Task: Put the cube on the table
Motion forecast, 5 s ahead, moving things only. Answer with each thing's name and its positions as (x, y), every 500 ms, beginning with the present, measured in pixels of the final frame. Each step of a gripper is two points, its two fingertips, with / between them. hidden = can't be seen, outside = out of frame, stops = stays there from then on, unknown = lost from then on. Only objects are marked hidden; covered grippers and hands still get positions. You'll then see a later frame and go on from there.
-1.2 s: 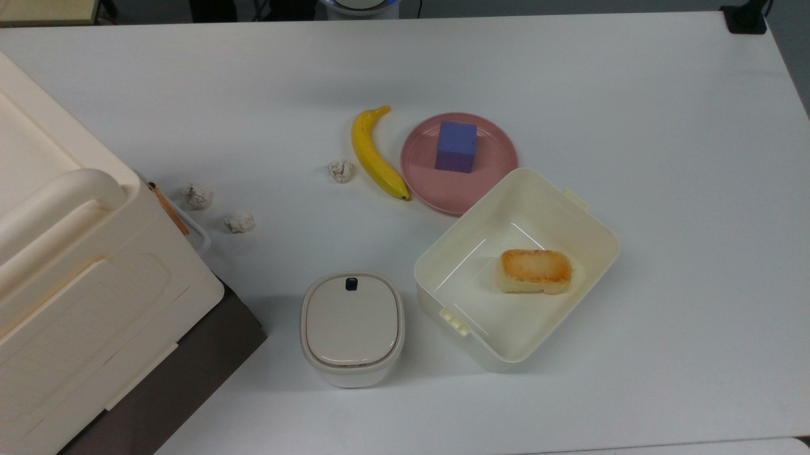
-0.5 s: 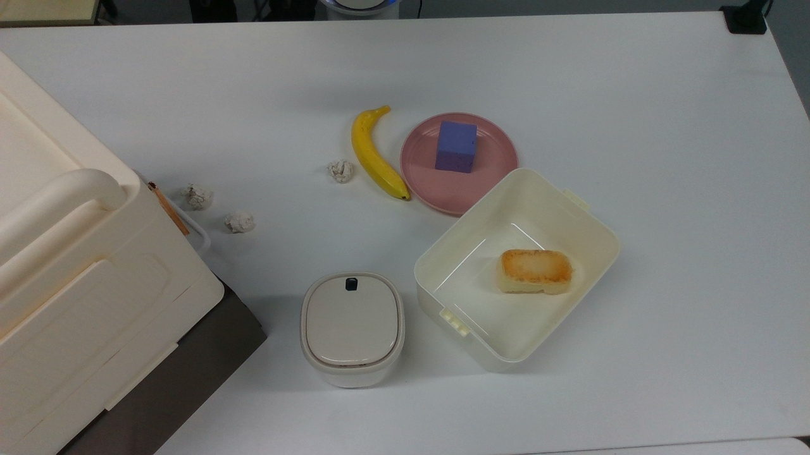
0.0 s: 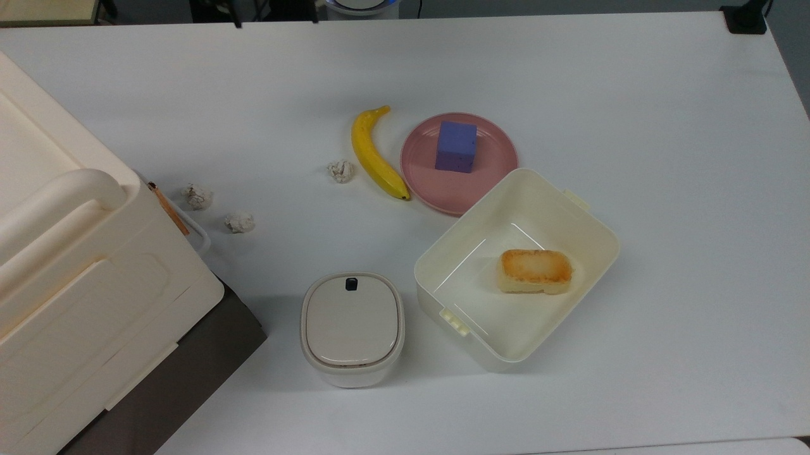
purple cube: (456, 147) (456, 147) (456, 147) (456, 147) (456, 147) (454, 150) (420, 160) (367, 175) (329, 196) (325, 217) (325, 217)
gripper: (242, 25)/(311, 21) (312, 79)/(373, 69) (375, 91)/(433, 91) (432, 131)/(485, 135) (430, 137)/(481, 141) (437, 144)/(474, 149) (418, 148)/(450, 158) (352, 163)/(377, 181) (317, 162)/(342, 195) (314, 161)/(342, 197) (256, 65)/(303, 94)

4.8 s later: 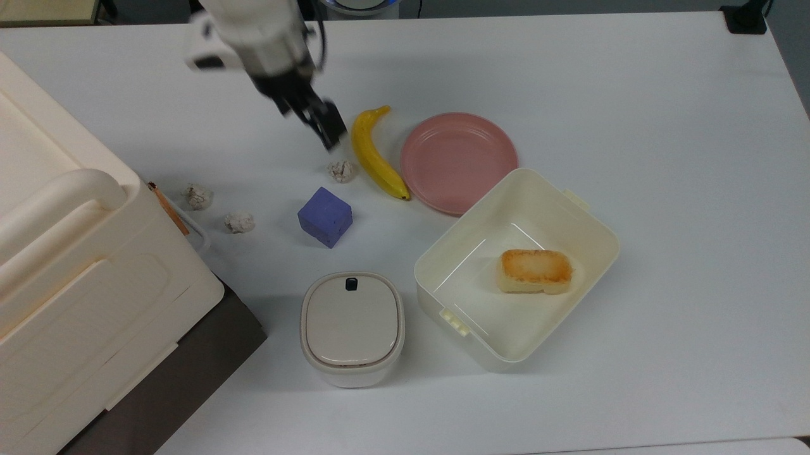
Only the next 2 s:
gripper: (290, 112)/(329, 146) outside outside outside outside

